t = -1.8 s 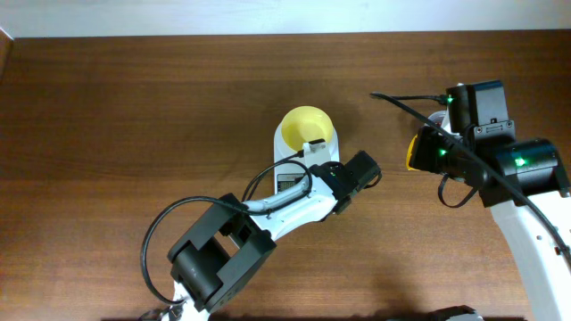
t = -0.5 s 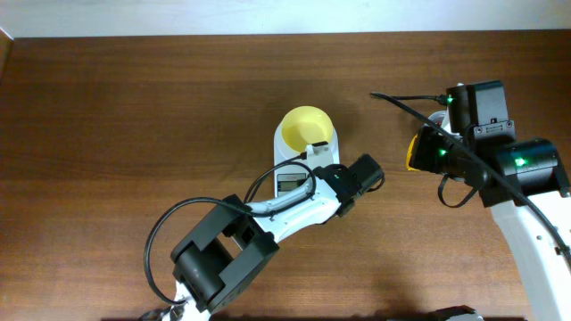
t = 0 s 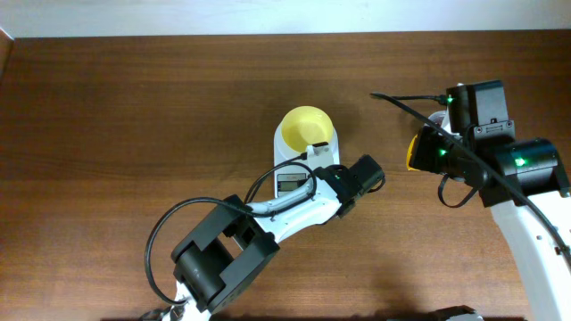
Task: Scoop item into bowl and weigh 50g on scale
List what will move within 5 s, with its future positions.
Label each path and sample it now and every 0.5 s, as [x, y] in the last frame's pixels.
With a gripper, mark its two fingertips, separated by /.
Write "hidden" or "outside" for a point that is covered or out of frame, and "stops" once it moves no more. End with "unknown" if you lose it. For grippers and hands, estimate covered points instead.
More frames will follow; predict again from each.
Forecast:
robot's left gripper: [313, 183]/[313, 183] [314, 182]/[314, 182] [312, 180]/[312, 180] [312, 180]/[312, 180] [312, 180]/[312, 180] [308, 185]/[308, 185] [254, 162]/[296, 166] [256, 152]/[292, 184] [265, 152]/[296, 188] [254, 159]/[287, 193] [255, 159]/[287, 193]

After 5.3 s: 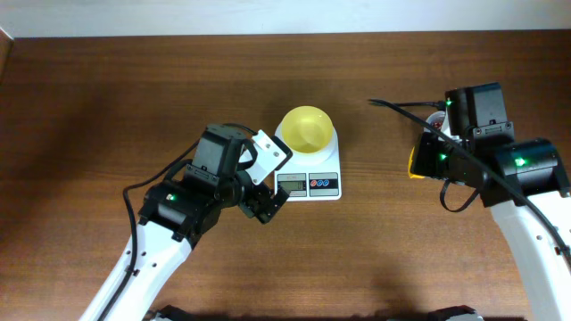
yellow scoop: [418, 161] [424, 152] [462, 143] [469, 129] [470, 131] [467, 134] [463, 136] [459, 138] [460, 137] [463, 136] [468, 131]
robot's right gripper: [424, 156]/[424, 156] [424, 154]/[425, 154] [484, 138]/[484, 138] [479, 119]/[479, 119] [477, 129]/[478, 129] [468, 135]/[468, 135] [463, 137]/[463, 137] [464, 138]/[464, 139] [461, 137]/[461, 137] [476, 136]/[476, 136] [486, 133]/[486, 133]

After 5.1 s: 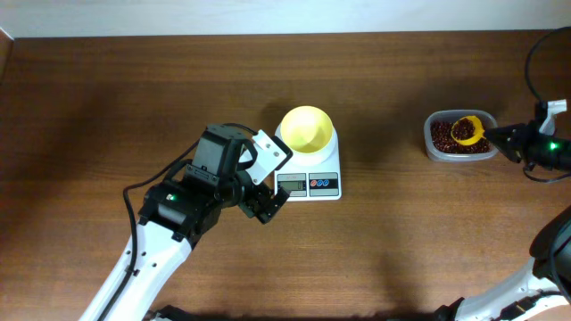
yellow scoop: [469, 130] [474, 126] [476, 119] [463, 113] [441, 107] [419, 102] [380, 106] [340, 118] [341, 107] [319, 109] [318, 108]
robot's right gripper: [486, 133]/[486, 133] [491, 132]/[491, 132] [495, 125]/[495, 125] [497, 118]/[497, 118] [494, 111]/[494, 111] [447, 106]/[447, 106] [401, 108]/[401, 109] [362, 117]/[362, 117] [361, 106]/[361, 106] [335, 108]/[335, 108] [336, 105]/[336, 105]

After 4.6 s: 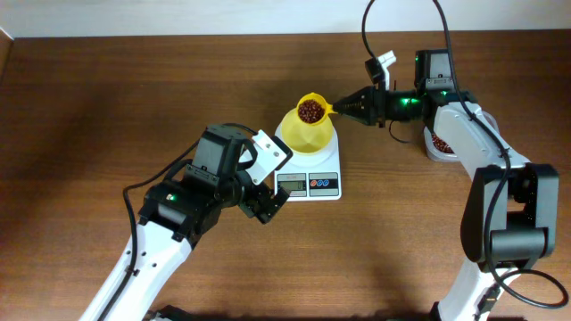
yellow scoop: [315, 110] [319, 107] [320, 108] [320, 112] [317, 115] [319, 116] [313, 122] [311, 119] [313, 119] [311, 119] [313, 107]
robot's right gripper: [335, 107]/[335, 107] [337, 105]/[337, 105] [338, 108]/[338, 108] [331, 114]/[331, 114] [332, 115]/[332, 115] [334, 117]/[334, 117] [323, 126]/[323, 126] [324, 122]/[324, 122] [326, 118]/[326, 118] [326, 120]/[326, 120] [328, 107]/[328, 107]

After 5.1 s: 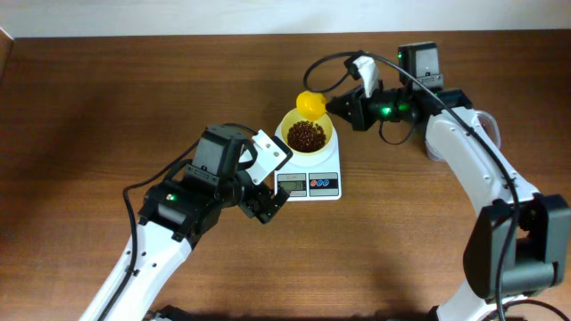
yellow scoop: [313, 105] [400, 97] [486, 122] [476, 138] [461, 139] [463, 134] [461, 131] [466, 133] [470, 135] [436, 132] [368, 120]
robot's right gripper: [329, 105]/[329, 105] [418, 99]/[418, 99] [492, 122]/[493, 122] [482, 137]/[482, 137] [455, 139]/[455, 139] [476, 137]/[476, 137] [492, 140]/[492, 140] [493, 135]/[493, 135] [489, 140]/[489, 140] [458, 133]/[458, 133] [381, 126]/[381, 126]

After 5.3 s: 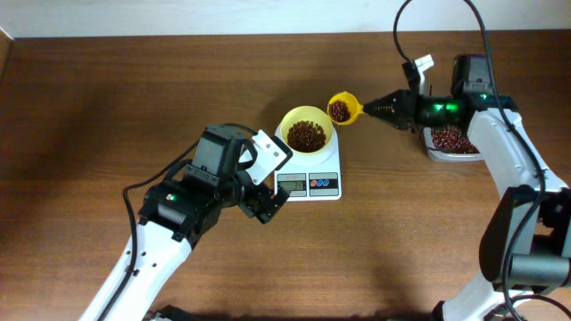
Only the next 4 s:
yellow scoop: [345, 109] [328, 109] [320, 112] [311, 114] [314, 111] [316, 111] [316, 111] [316, 113] [317, 116]
robot's right gripper: [365, 108]/[365, 108] [337, 111]/[337, 111] [336, 110]/[336, 110] [325, 115]/[325, 115] [329, 113]/[329, 113] stops

